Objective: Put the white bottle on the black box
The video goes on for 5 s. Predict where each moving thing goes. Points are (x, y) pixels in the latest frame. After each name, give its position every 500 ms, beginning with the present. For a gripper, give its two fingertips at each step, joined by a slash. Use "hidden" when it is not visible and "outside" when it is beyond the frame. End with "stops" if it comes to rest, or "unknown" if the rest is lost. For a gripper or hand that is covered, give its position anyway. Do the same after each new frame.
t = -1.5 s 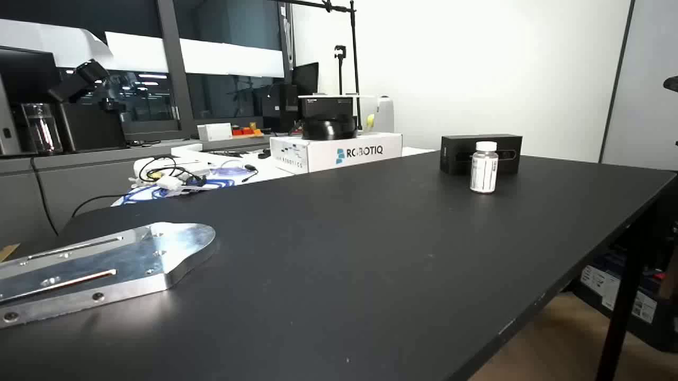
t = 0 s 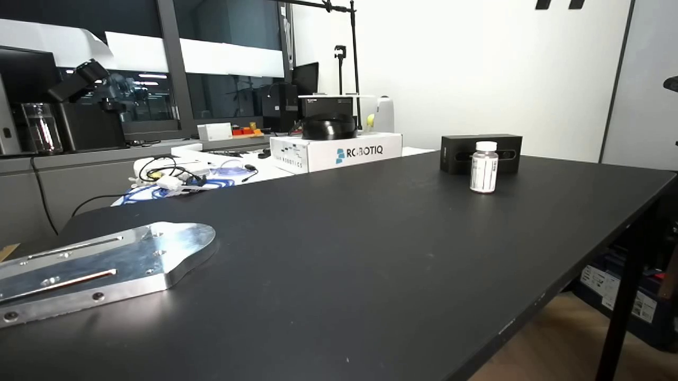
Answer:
white bottle: (484, 168) (484, 168) (484, 168) (485, 169) (486, 170) (486, 170) (489, 162) (497, 126) (507, 118) stops
black two-finger gripper: (541, 8)/(575, 8) (520, 62)/(556, 61) (498, 115)/(536, 114) (481, 142)/(521, 141) (467, 151)/(508, 150) (470, 160)/(509, 159) (480, 154)/(506, 153) (489, 118)/(511, 116) (501, 109)/(522, 107) (498, 109)/(520, 107) (494, 107)/(522, 104)

